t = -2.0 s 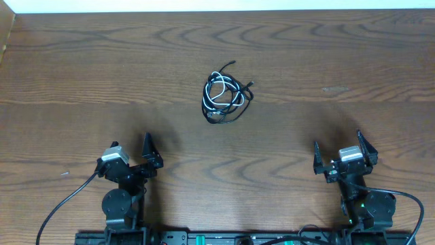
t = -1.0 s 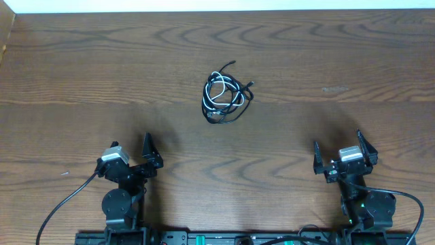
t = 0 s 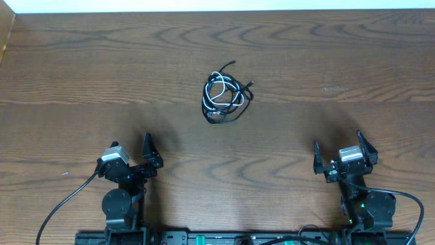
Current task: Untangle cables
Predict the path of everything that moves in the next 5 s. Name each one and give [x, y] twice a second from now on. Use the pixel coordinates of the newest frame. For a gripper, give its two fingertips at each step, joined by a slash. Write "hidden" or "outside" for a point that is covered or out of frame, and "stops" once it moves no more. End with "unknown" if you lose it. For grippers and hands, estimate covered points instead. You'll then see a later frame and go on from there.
white cable: [222, 94] [222, 94] [222, 94] [222, 94] [222, 94] [222, 94] [222, 94] [223, 94] [225, 96] [227, 95] [230, 90]
robot's left gripper: [117, 143]/[148, 135] [116, 143]/[148, 136] [112, 138]/[145, 131] [107, 123]/[142, 113] [118, 87]/[154, 83] [157, 82]/[189, 81] [190, 92]/[214, 92] [217, 110]/[234, 114] [221, 113]/[231, 116] [228, 116]/[229, 117] [232, 79]/[234, 79]
robot's right gripper: [315, 141]/[354, 131] [315, 139]/[355, 128] [314, 137]/[354, 122] [303, 113]/[338, 92] [293, 77]/[321, 61] [290, 72]/[316, 60] [289, 73]/[315, 62] [290, 74]/[317, 63] [290, 75]/[318, 64] [290, 75]/[318, 64] [287, 69]/[314, 61]

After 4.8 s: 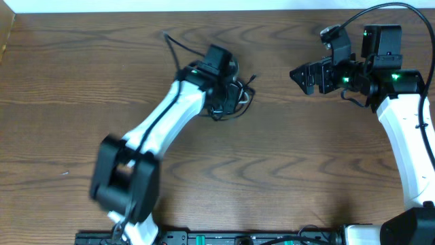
black cable bundle: [230, 94] [234, 88] [237, 84] [240, 81] [236, 84] [232, 86] [226, 81] [244, 78] [275, 83] [273, 82] [278, 100]
white cable: [229, 92] [232, 87] [235, 83] [238, 81] [235, 84] [231, 80] [221, 73] [224, 71] [249, 71] [256, 71] [261, 94]
robot's left gripper: [231, 100]/[232, 101] [232, 68]/[233, 69] [233, 63]/[234, 64] [234, 60]/[235, 60] [234, 61]/[235, 61] [231, 60]/[233, 60] [210, 48]/[211, 48] [196, 63]/[197, 63] [187, 65]/[188, 64] [187, 65]/[188, 64] [187, 67]/[196, 65]
robot's right gripper: [291, 73]/[318, 63] [274, 68]/[299, 60] [270, 68]/[293, 65] [258, 78]/[274, 78] [250, 101]/[261, 102] [242, 113]/[249, 114] [260, 116]/[260, 116] [312, 102]/[312, 102] [356, 103]/[356, 103] [327, 99]/[327, 99] [313, 54]/[313, 54]

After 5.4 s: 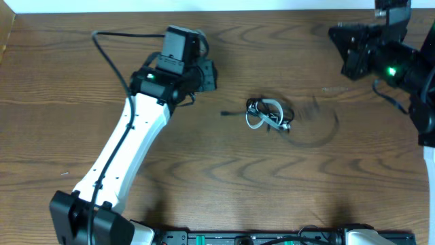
black cable bundle: [285, 118] [285, 150] [285, 150] [285, 150] [280, 142] [258, 103] [258, 98] [253, 90] [254, 88] [264, 91] [273, 100]
white cable: [266, 116] [261, 141] [261, 141] [261, 141] [257, 132] [243, 91] [243, 85] [239, 84] [241, 86] [252, 89] [262, 96]
robot's left gripper: [203, 74]/[217, 73] [206, 75]/[226, 77] [221, 110]/[238, 112] [238, 128]/[251, 130] [242, 125]/[243, 125] [242, 75]/[244, 75] [242, 64]/[243, 64] [245, 64]/[246, 64] [222, 47]/[223, 46] [204, 55]/[205, 55] [205, 76]/[227, 73]
robot's right gripper: [329, 26]/[329, 26] [336, 13]/[345, 12] [325, 38]/[345, 41] [323, 42]/[344, 45] [321, 46]/[344, 50] [291, 55]/[311, 53] [264, 66]/[281, 63] [246, 67]/[258, 68] [267, 85]/[269, 86] [271, 94]/[271, 94] [274, 96]/[274, 96]

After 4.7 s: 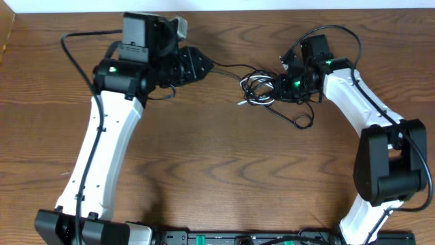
black cable bundle: [268, 92] [277, 106] [278, 109] [279, 110] [273, 114] [271, 95] [253, 77] [249, 84] [246, 92] [237, 83] [235, 86]
white cable: [257, 91] [265, 99] [266, 101] [266, 103] [263, 101] [276, 88] [262, 87] [252, 95] [243, 102] [231, 100] [225, 97]
robot's left gripper: [200, 67]/[213, 65] [215, 84]/[237, 83] [234, 84]/[254, 85] [251, 86]/[267, 95] [243, 87]/[244, 87] [225, 75]/[227, 75] [215, 55]/[216, 55] [224, 48]/[226, 48] [232, 50]/[233, 50] [238, 52]/[239, 52] [181, 43]/[183, 43]
robot's right gripper: [271, 95]/[271, 95] [274, 100]/[274, 100] [272, 101]/[272, 101] [270, 102]/[270, 102] [277, 100]/[277, 100] [326, 86]/[326, 86] [317, 90]/[333, 94] [281, 71]/[299, 66] [246, 68]/[262, 55] [239, 59]/[241, 58] [280, 80]/[280, 80]

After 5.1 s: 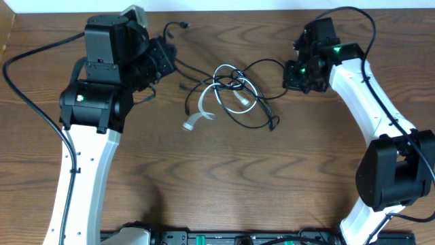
black cable bundle: [235, 87] [244, 96] [267, 109] [272, 113] [272, 113] [272, 113] [270, 111] [277, 101] [267, 87] [257, 87] [251, 89]
white cable: [224, 96] [237, 105] [264, 113] [271, 115] [271, 115] [271, 115] [272, 117] [275, 112] [265, 101] [254, 99] [248, 99]
robot's left gripper: [171, 49]/[173, 49] [165, 82]/[167, 81] [168, 97]/[182, 98] [223, 82]/[239, 90] [271, 99]/[284, 110] [273, 107]/[286, 116] [273, 110]/[279, 115] [276, 104]/[277, 105] [256, 84]/[257, 85] [249, 86]/[250, 86] [246, 85]/[247, 85]
robot's right gripper: [287, 83]/[287, 83] [312, 92]/[312, 92] [323, 91]/[331, 93] [313, 87]/[336, 93] [327, 85]/[351, 94] [326, 86]/[350, 94] [317, 86]/[341, 92] [309, 76]/[328, 81] [296, 50]/[316, 45] [288, 47]/[313, 42] [260, 75]/[278, 60]

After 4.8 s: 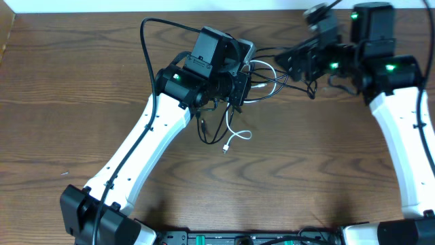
black cable bundle: [254, 88] [247, 90] [243, 88] [261, 79] [315, 99] [281, 104] [261, 106] [261, 106] [262, 107] [251, 96] [246, 94]
white cable: [249, 99] [246, 100] [240, 99] [242, 96] [313, 98] [274, 107] [250, 112] [250, 112] [251, 112] [235, 104] [230, 102]
robot's left gripper: [248, 85]/[249, 85] [246, 84]/[247, 85] [234, 74]/[235, 74] [185, 61]/[187, 61] [136, 68]/[137, 67] [171, 67]/[172, 67] [199, 71]/[202, 71] [238, 86]/[248, 90] [239, 98]/[245, 101] [242, 79]/[243, 79] [242, 62]/[243, 63]
robot's right gripper: [275, 59]/[297, 48] [256, 87]/[269, 72] [272, 71]/[272, 71] [285, 79]/[285, 79] [341, 90]/[341, 90] [277, 84]/[285, 82] [290, 70]/[313, 71] [319, 66]/[343, 72] [319, 66]/[343, 72] [297, 65]/[320, 66] [271, 69]/[292, 65]

